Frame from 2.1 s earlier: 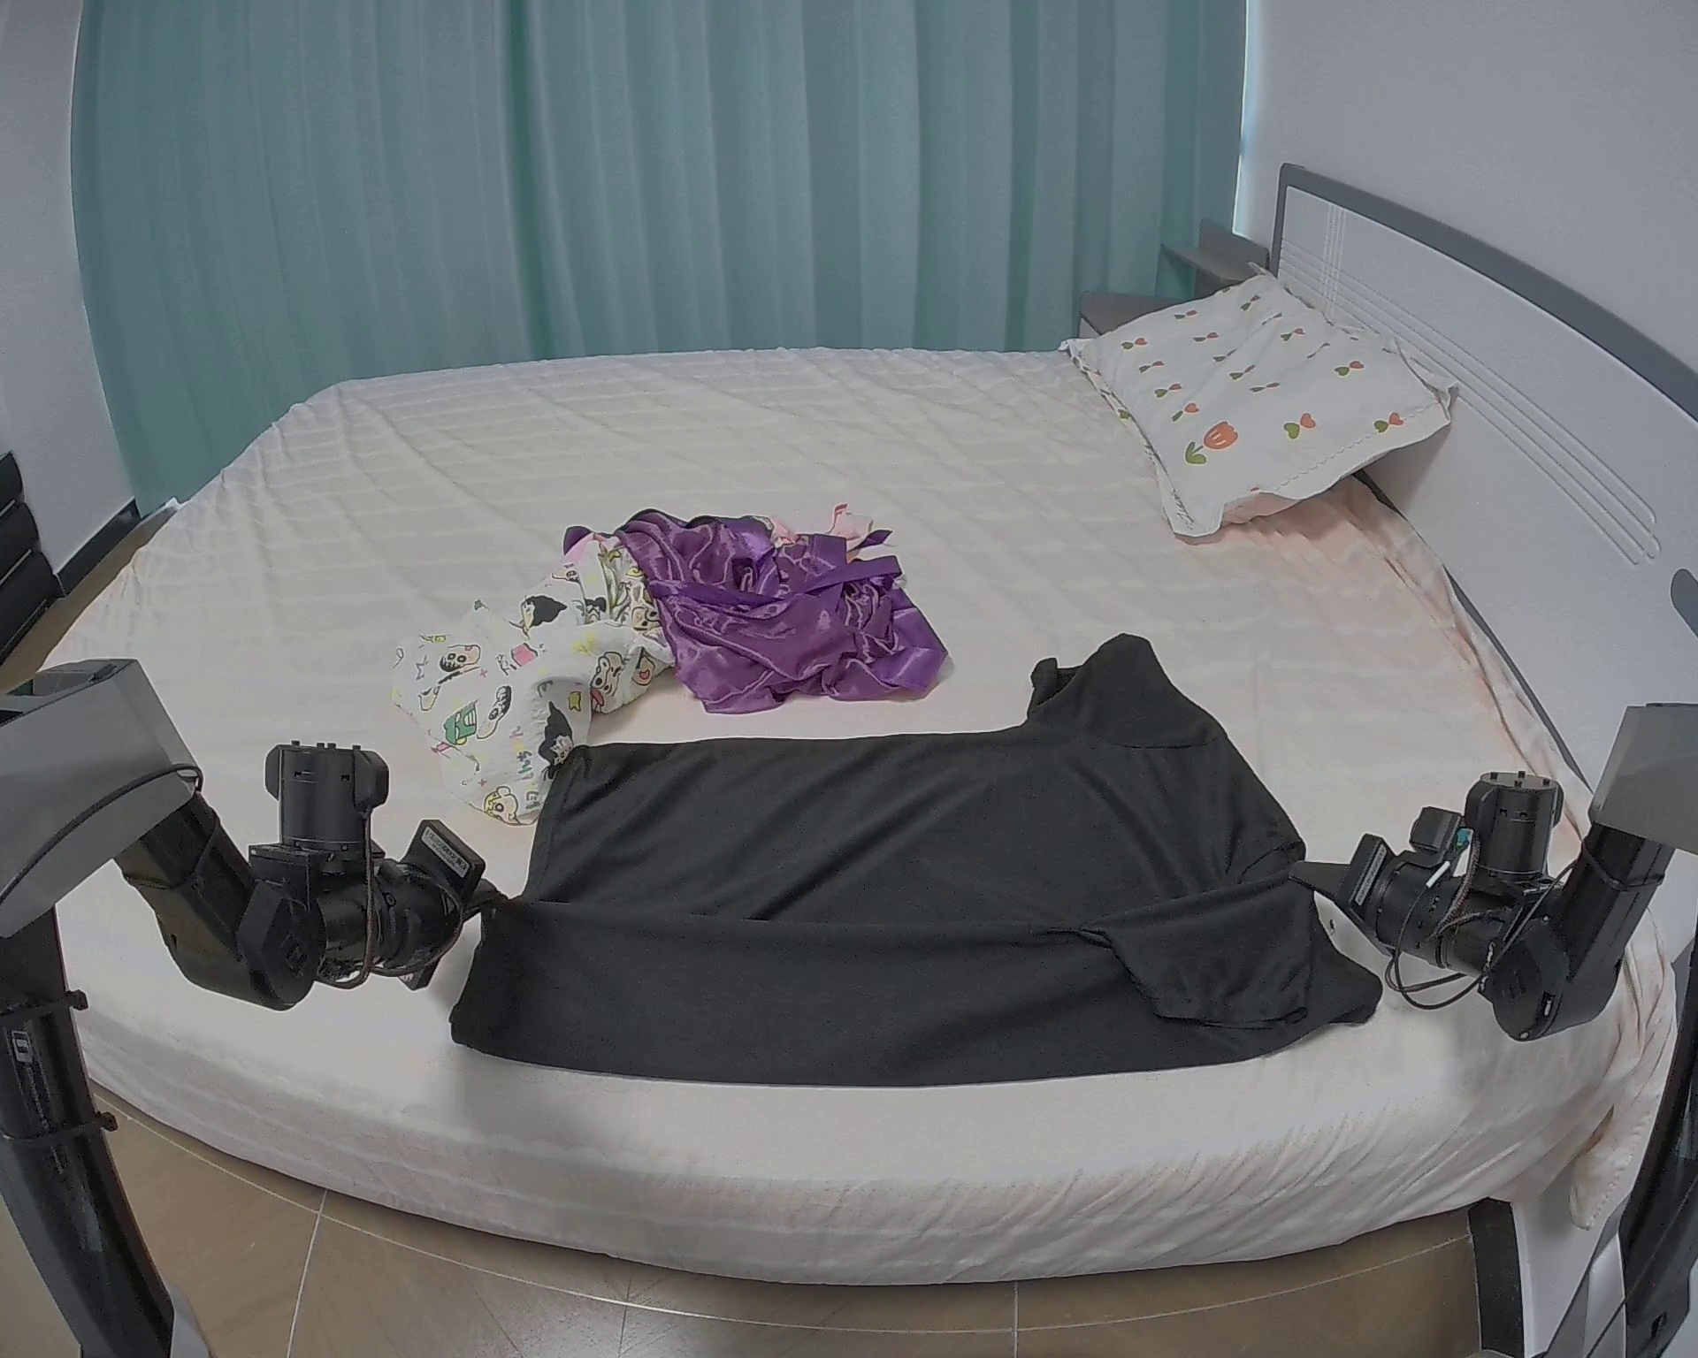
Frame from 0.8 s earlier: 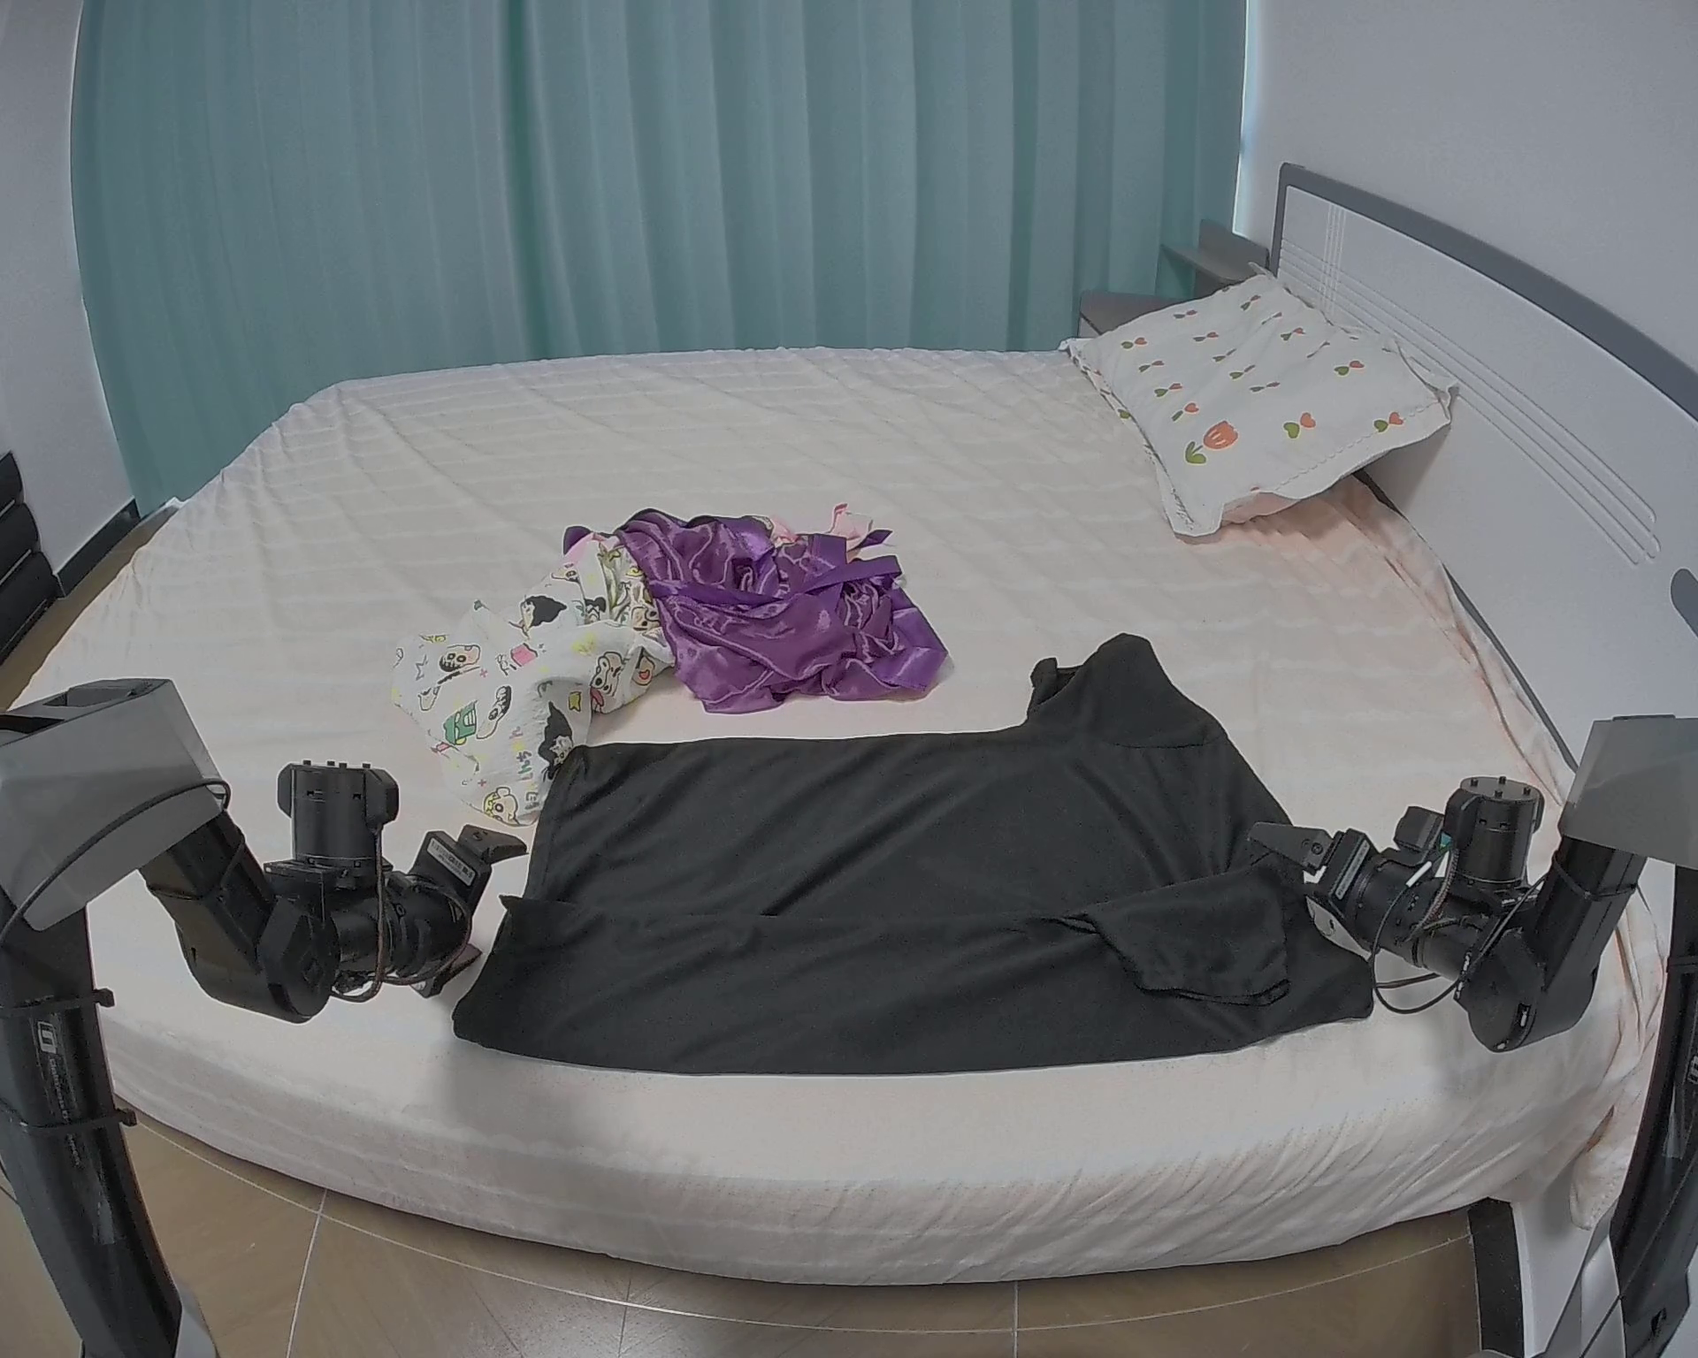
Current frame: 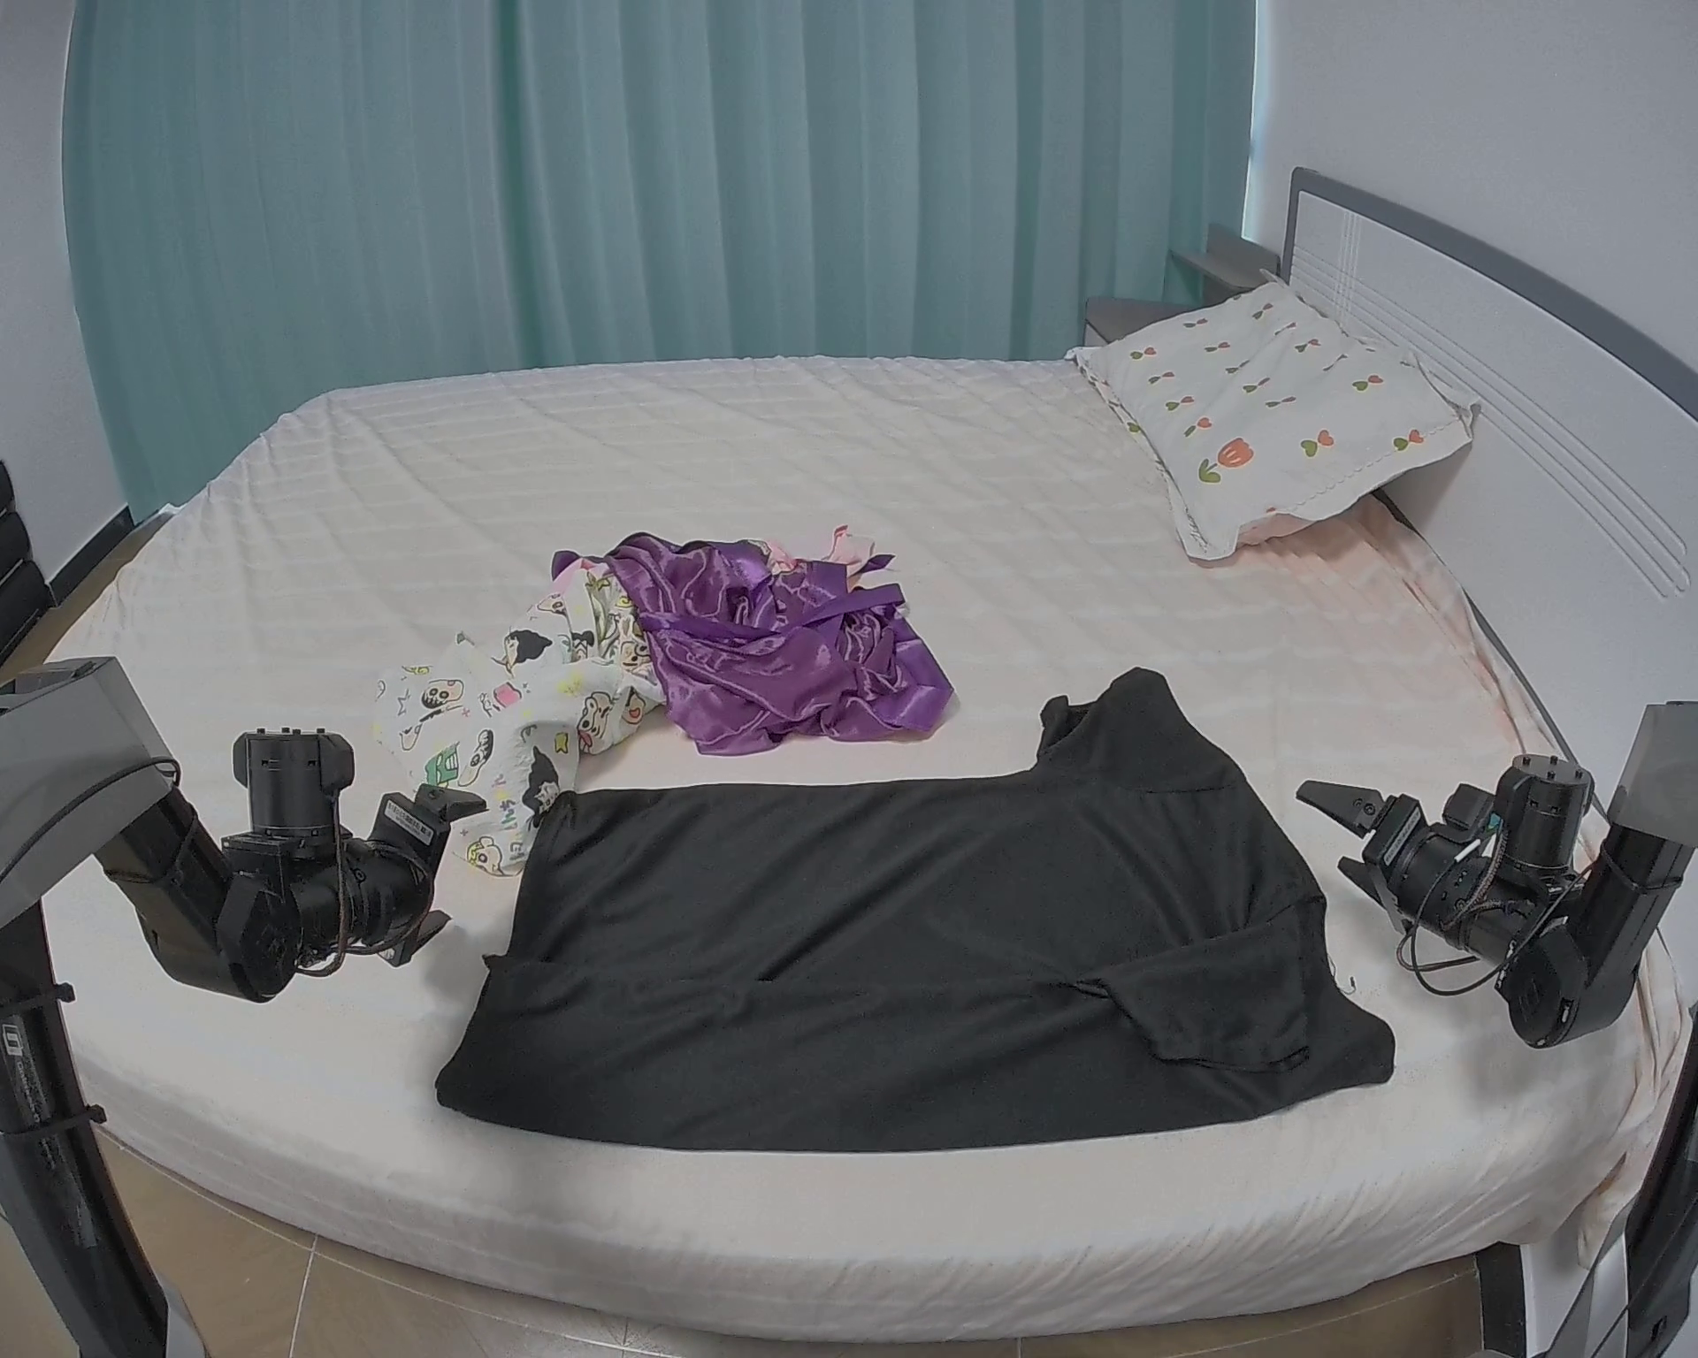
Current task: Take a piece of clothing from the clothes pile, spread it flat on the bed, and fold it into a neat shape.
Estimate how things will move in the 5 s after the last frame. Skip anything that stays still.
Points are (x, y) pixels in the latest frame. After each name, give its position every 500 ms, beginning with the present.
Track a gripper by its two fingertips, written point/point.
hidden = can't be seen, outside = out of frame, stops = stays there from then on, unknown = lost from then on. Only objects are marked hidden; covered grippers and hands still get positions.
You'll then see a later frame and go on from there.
black shirt: (934, 950) (939, 1016) (913, 1018) stops
white cartoon-print garment: (520, 716) (507, 753) (485, 753) (480, 759) (484, 754) (475, 745) (465, 745) stops
robot's left gripper: (448, 913)/(485, 807) (454, 917)/(491, 810) (465, 910)/(512, 806) (468, 882)/(543, 797) (490, 865)/(559, 787) (346, 833)/(401, 757) (364, 745)/(409, 649) (385, 745)/(449, 654) (284, 785)/(350, 707) (300, 727)/(355, 626) (407, 836)/(494, 783)
robot's right gripper: (1310, 781)/(1348, 853) (1307, 787)/(1346, 859) (1306, 791)/(1345, 862) (1303, 803)/(1343, 874) (1299, 816)/(1340, 884) (1295, 828)/(1338, 894) stops

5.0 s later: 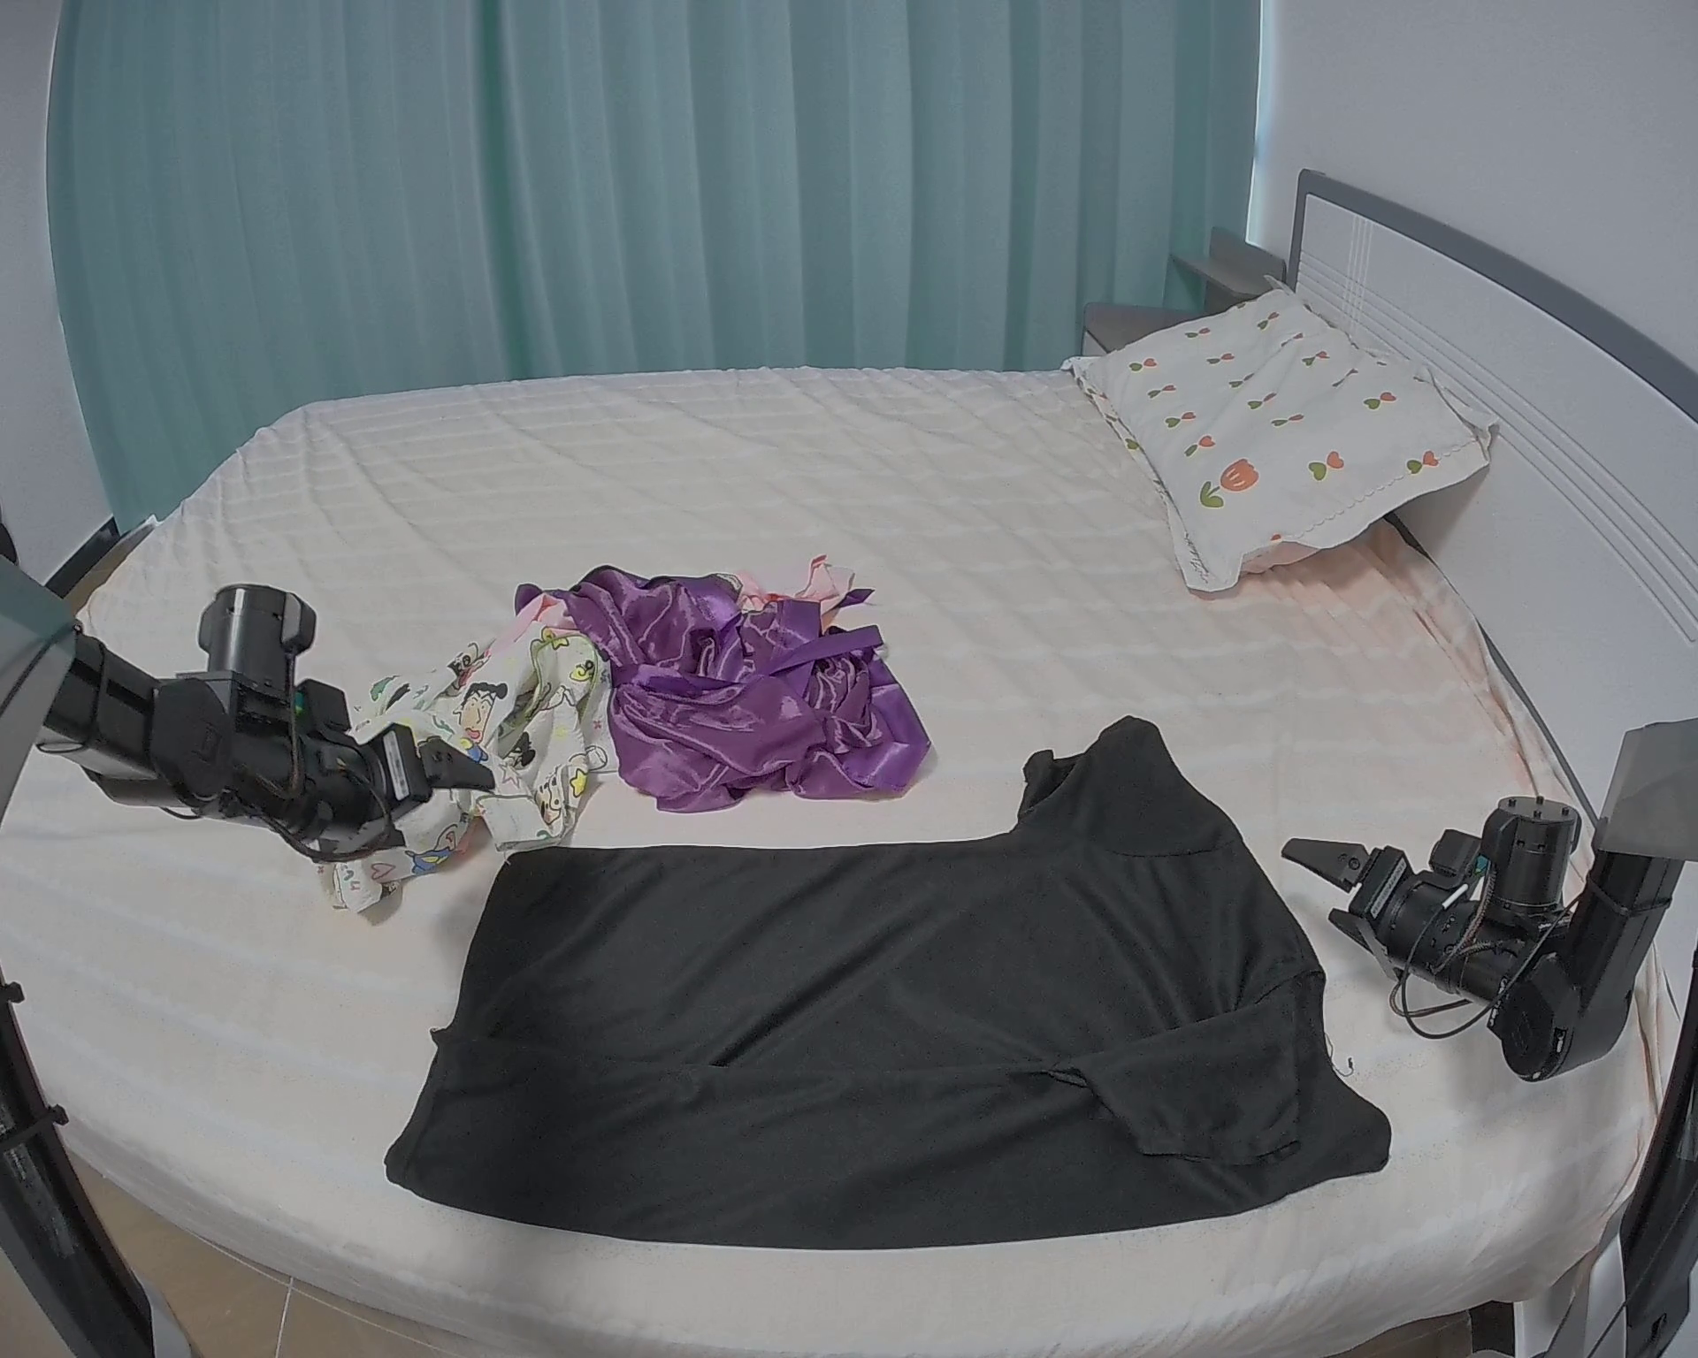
robot's left gripper: (407, 836)/(494, 783) (462, 878)/(552, 841) (494, 869)/(582, 836) (537, 862)/(546, 859) (524, 815)/(528, 812) (516, 815)/(521, 811) (512, 817)/(517, 814) (511, 821)/(516, 818) (501, 821)/(506, 817) (489, 799)/(494, 795) (472, 771)/(476, 767)
robot's right gripper: (1293, 839)/(1337, 905) (1289, 845)/(1333, 910) (1284, 850)/(1329, 913) (1281, 853)/(1327, 916) (1248, 814)/(1298, 875) (1171, 754)/(1232, 810) (1153, 758)/(1221, 799) (1144, 769)/(1214, 804) (1196, 774)/(1199, 776) (1225, 712)/(1228, 715) (1254, 717)/(1257, 720)

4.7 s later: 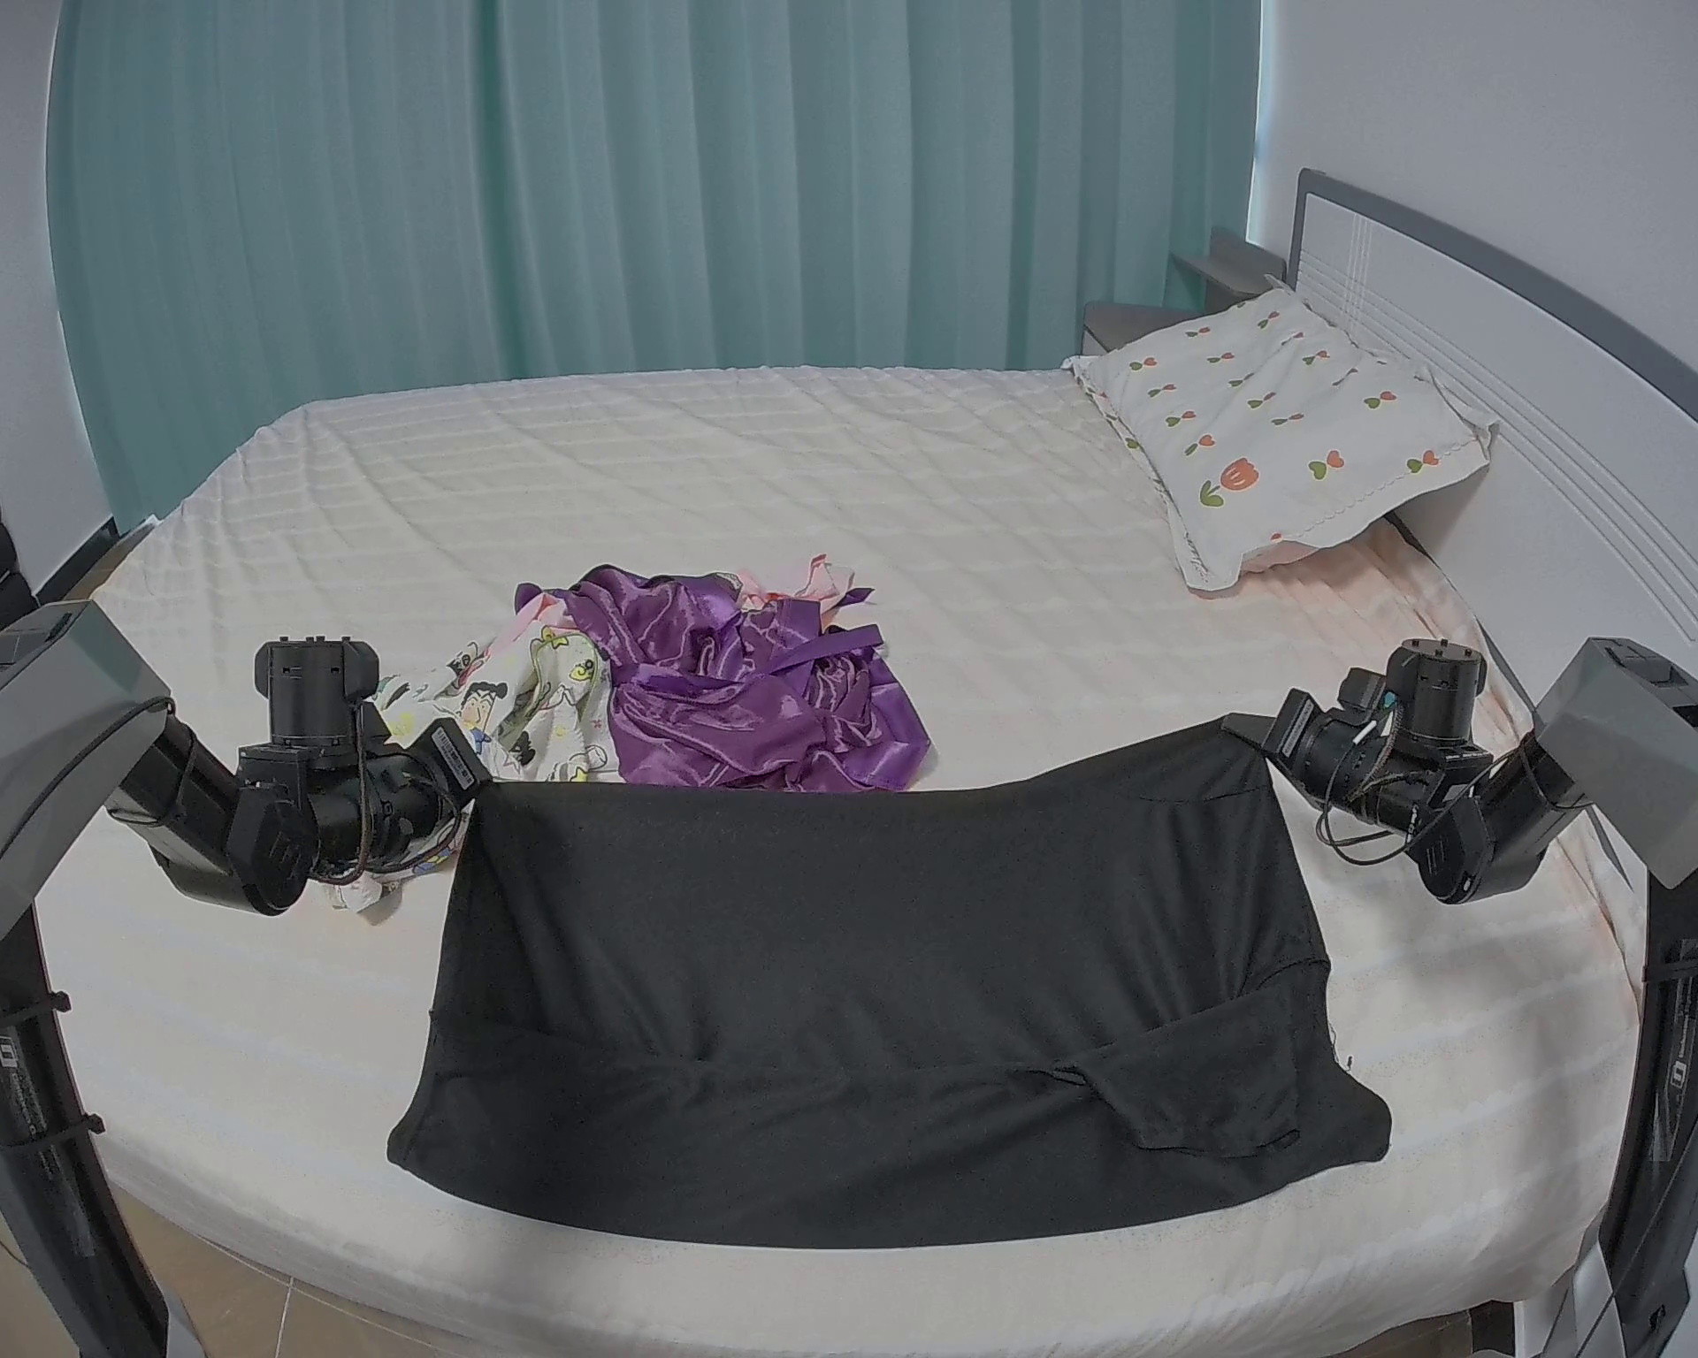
black shirt: (897, 997) (889, 997) (889, 1034) (897, 1079) stops
robot's left gripper: (482, 783)/(486, 779) (470, 783)/(474, 779) (464, 852)/(469, 848) (467, 958)/(472, 954) (451, 1035)/(503, 1002) (417, 1032)/(472, 936) (409, 1004)/(453, 899) (415, 1031)/(460, 927) (416, 1039)/(462, 935) (415, 1028)/(461, 925) (421, 1041)/(466, 938)
robot's right gripper: (1238, 711)/(1241, 714) (1260, 732)/(1262, 735) (1298, 817)/(1301, 819) (1307, 921)/(1310, 922) (1268, 989)/(1321, 1008) (1297, 889)/(1347, 923) (1239, 898)/(1291, 931) (1267, 953)/(1269, 955) (1291, 971)/(1293, 972) (1275, 948)/(1322, 980) (1324, 863)/(1362, 920)

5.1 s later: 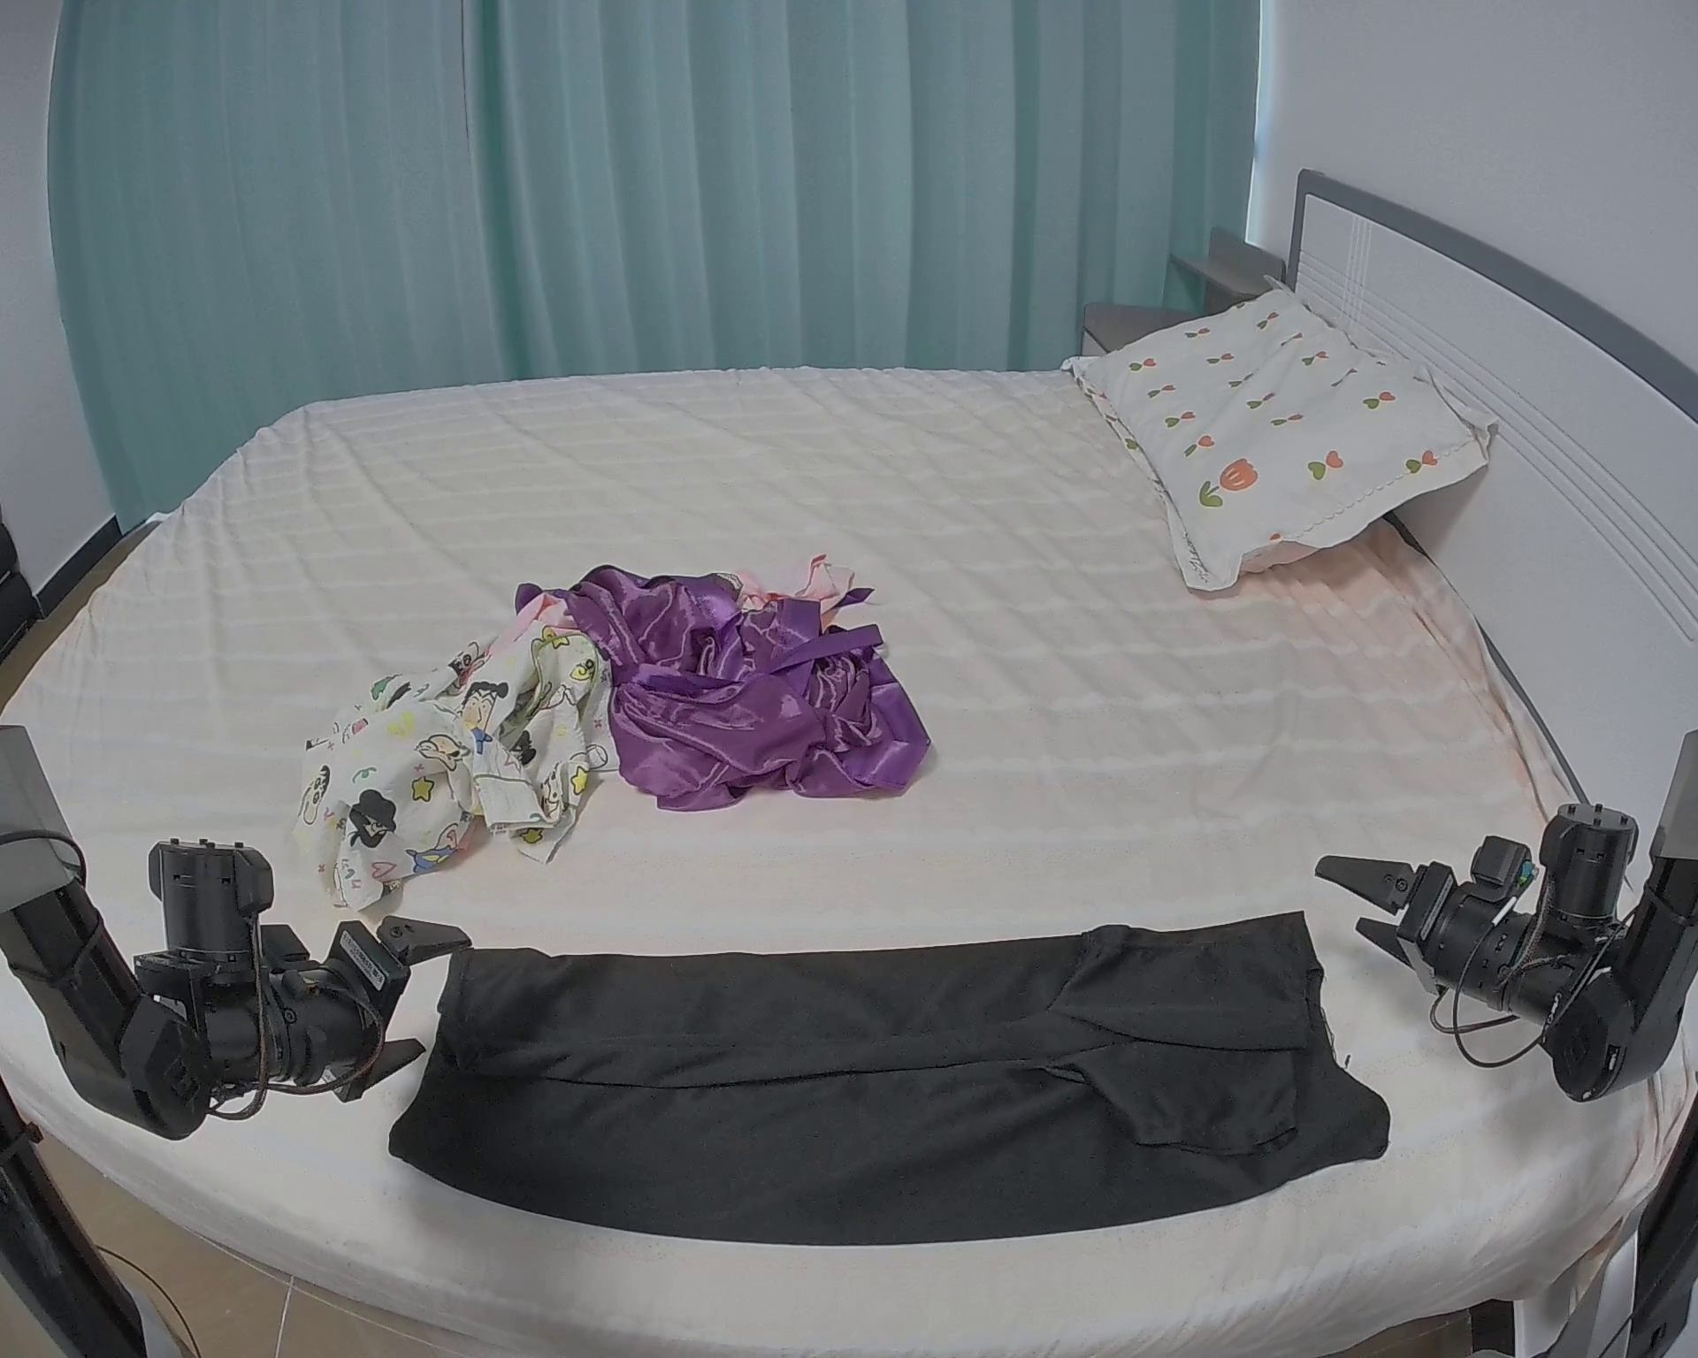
black shirt: (894, 1085) (894, 1024) (897, 1016) (929, 1023) (955, 1029) (955, 1029) (951, 1029) stops
white cartoon-print garment: (459, 756) (475, 721) (477, 716) (504, 722) (525, 727) stops
robot's left gripper: (421, 1043)/(466, 941) (416, 1042)/(461, 940) (412, 1033)/(451, 925) (453, 1031)/(504, 926) (520, 1041)/(592, 941) (545, 1010)/(581, 963) (537, 938)/(541, 932) (536, 893)/(539, 886) (527, 867)/(531, 861) stops
robot's right gripper: (1327, 857)/(1364, 915) (1326, 856)/(1363, 914) (1327, 852)/(1364, 910) (1326, 855)/(1363, 913) (1323, 860)/(1361, 918) (1319, 863)/(1357, 919) (1319, 849)/(1358, 909) (1300, 822)/(1345, 908) (1309, 859)/(1361, 950) (1307, 913)/(1365, 997) (1323, 929)/(1327, 933)

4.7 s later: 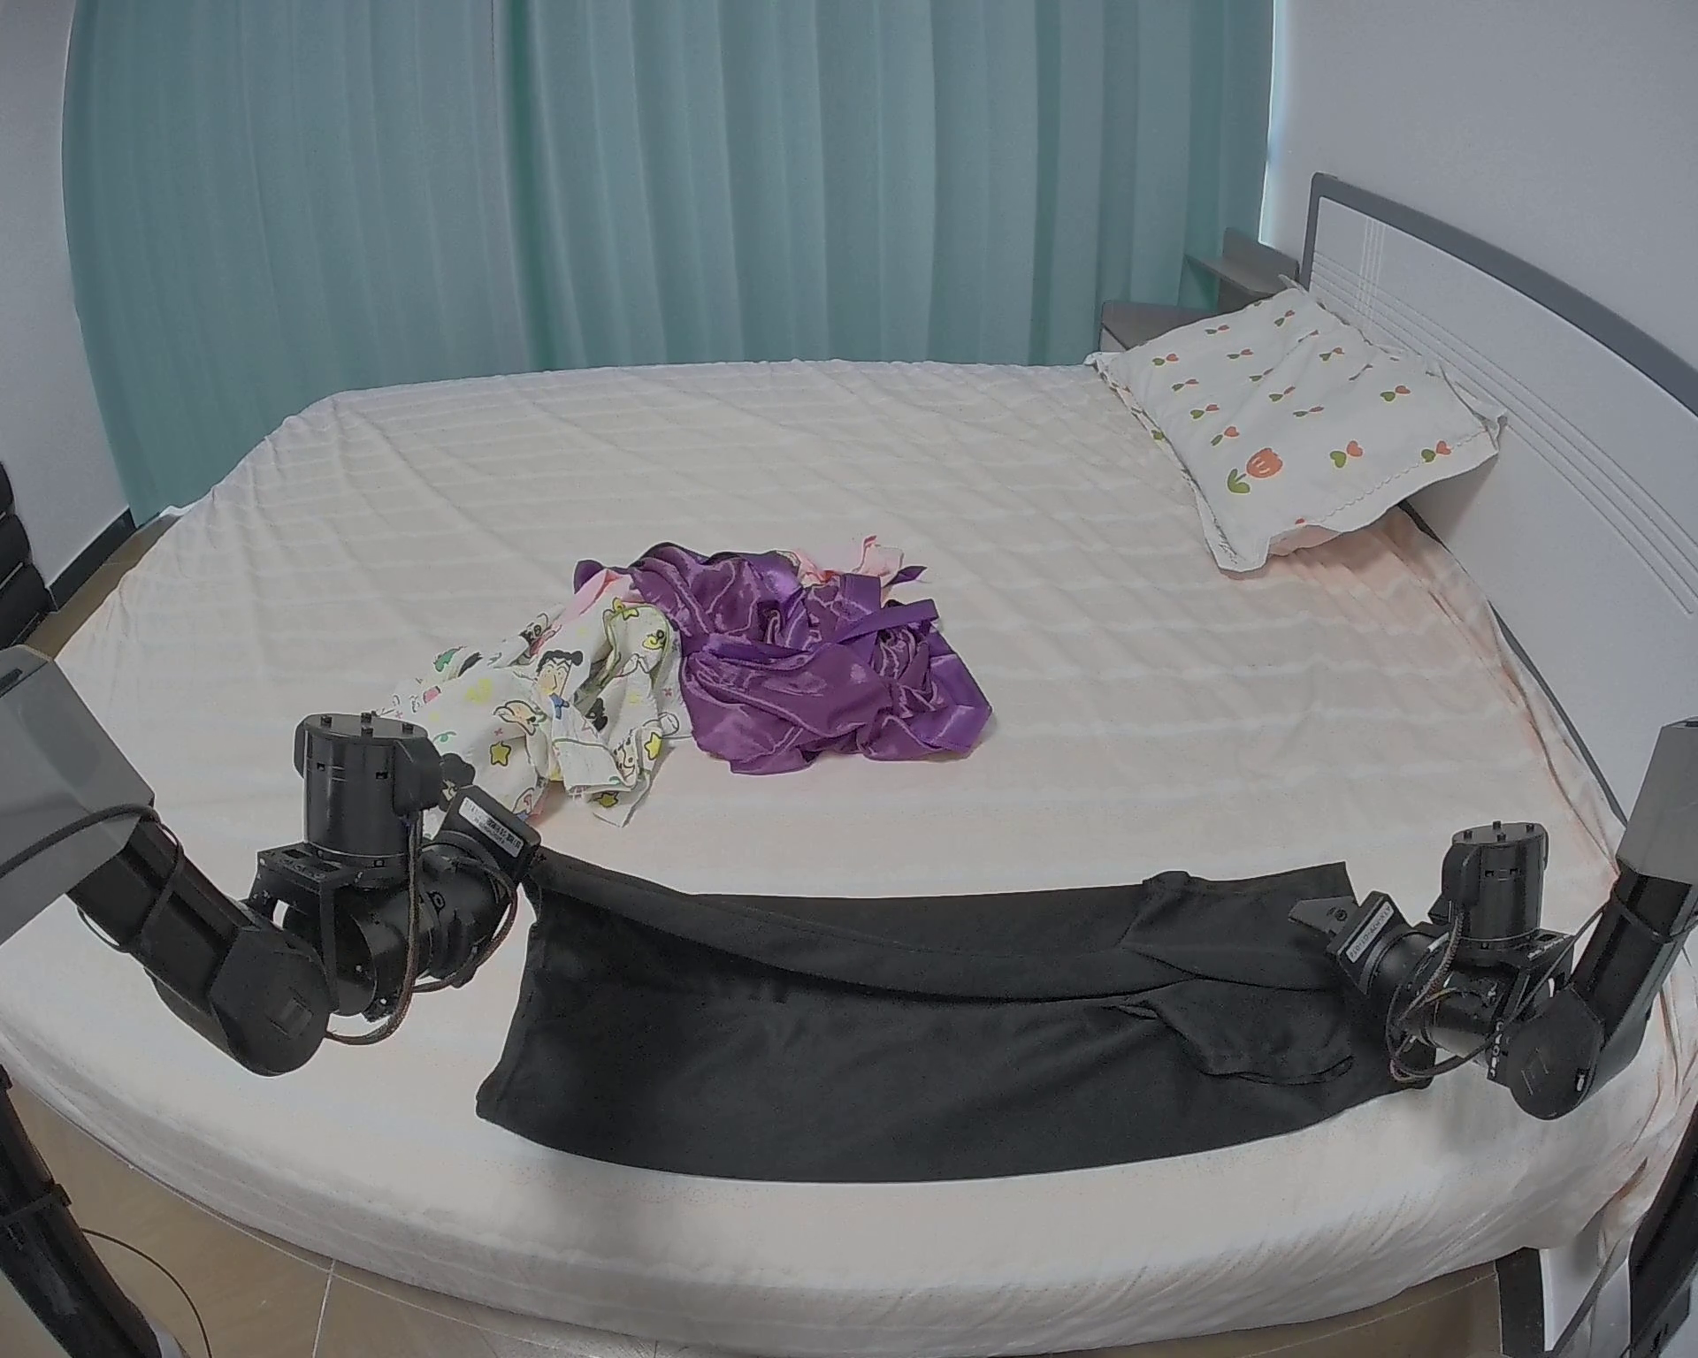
robot's left gripper: (530, 861)/(533, 854) (530, 835)/(534, 828) (519, 753)/(522, 745) (525, 876)/(529, 869) (527, 957)/(546, 929) (485, 994)/(554, 897) (484, 967)/(577, 914) (507, 969)/(603, 937) (532, 981)/(624, 958) (568, 991)/(601, 985) (551, 995)/(557, 994)
robot's right gripper: (1302, 902)/(1355, 974) (1325, 903)/(1329, 907) (1344, 765)/(1347, 770) (1344, 889)/(1347, 894) (1335, 933)/(1344, 945) (1345, 842)/(1396, 928) (1347, 852)/(1389, 945) (1347, 864)/(1387, 958) (1345, 878)/(1386, 971) stops

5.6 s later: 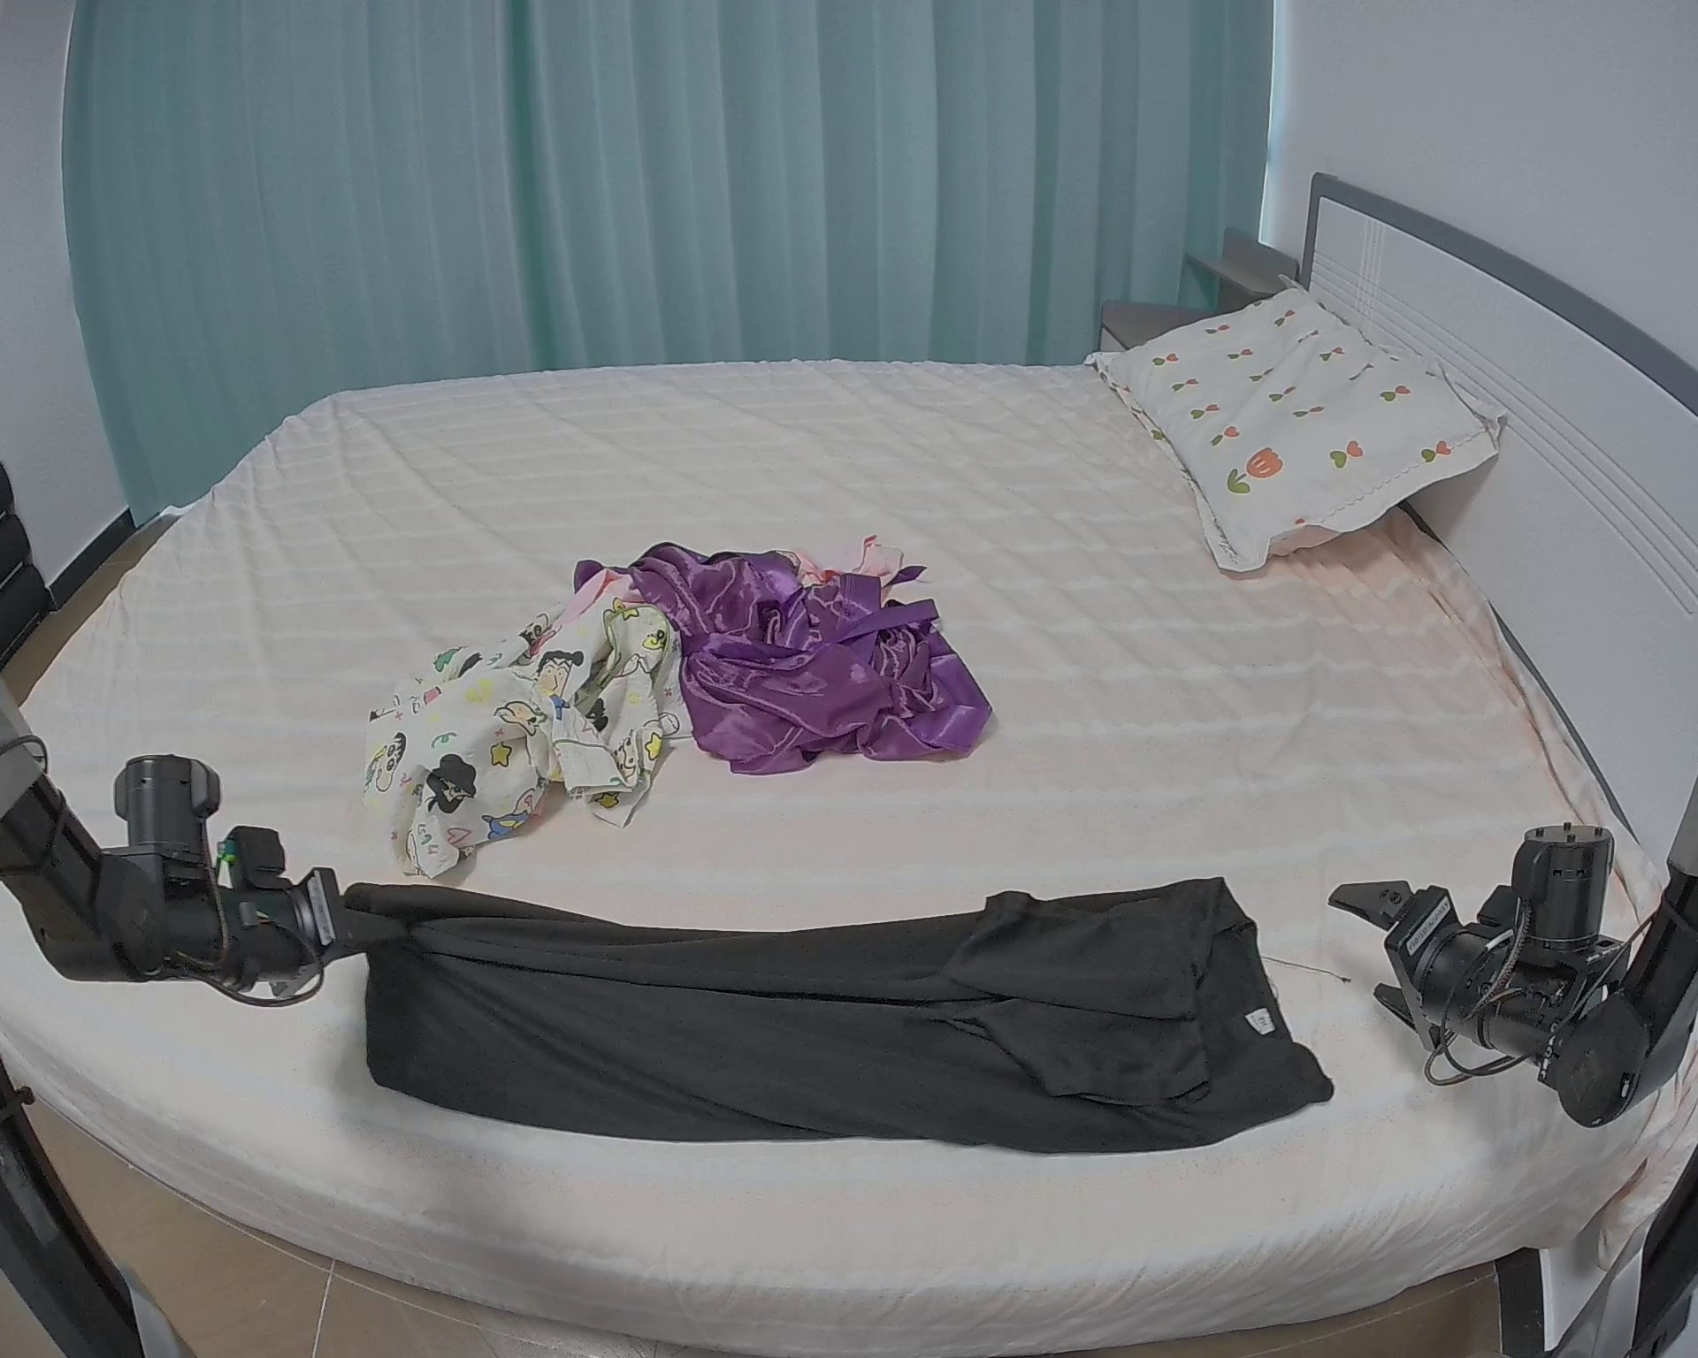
black shirt: (852, 1021) (848, 1021) (844, 1021) (907, 1021) (971, 1021) (973, 1034) (970, 1024) (968, 997) (995, 997) (1125, 992) (1159, 995)
white cartoon-print garment: (525, 727) (525, 727) (525, 727) (525, 727) (525, 727) (525, 727) (528, 718) (533, 703) (549, 703) (637, 700) (661, 703)
robot's left gripper: (403, 934)/(407, 931) (317, 875)/(321, 869) (582, 852)/(590, 846) (900, 816)/(910, 809) (1043, 823)/(1057, 814) (1004, 859)/(1150, 757) (816, 933)/(934, 822) (631, 987)/(707, 854) (572, 988)/(626, 846) (544, 994)/(593, 860) (544, 1012)/(594, 880)
robot's right gripper: (1342, 888)/(1382, 980) (1342, 887)/(1382, 980) (1345, 885)/(1383, 979) (1345, 884)/(1383, 979) (1341, 885)/(1379, 979) (1335, 888)/(1374, 981) (1335, 893)/(1374, 986) (1312, 899)/(1355, 990) (1207, 889)/(1283, 963) (1079, 893)/(1193, 925) (1094, 925)/(1202, 937)

